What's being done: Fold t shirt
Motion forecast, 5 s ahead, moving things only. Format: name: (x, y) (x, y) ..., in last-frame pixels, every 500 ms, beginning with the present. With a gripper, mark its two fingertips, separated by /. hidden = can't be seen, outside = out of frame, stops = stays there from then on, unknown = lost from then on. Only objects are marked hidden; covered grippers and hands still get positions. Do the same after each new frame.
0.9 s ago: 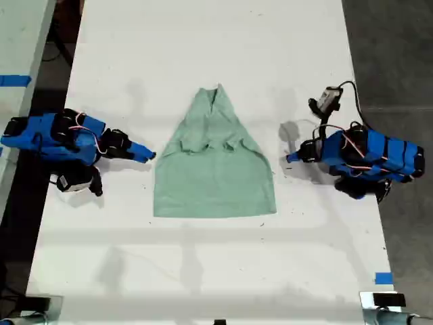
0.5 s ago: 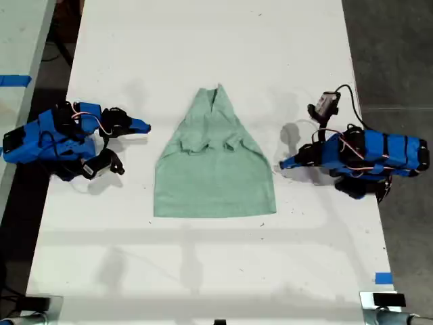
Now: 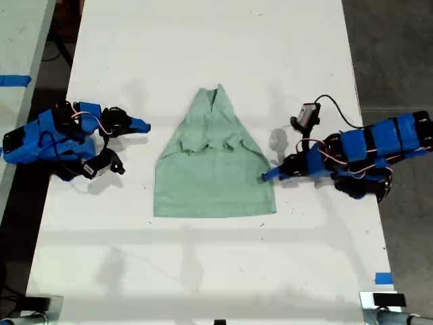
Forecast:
right gripper: (262, 178)/(279, 178) (264, 171)/(272, 173) (252, 171)/(254, 174) (217, 183)/(220, 186) (238, 173)/(240, 176) (272, 166)/(274, 170) (283, 167)/(284, 171) stops

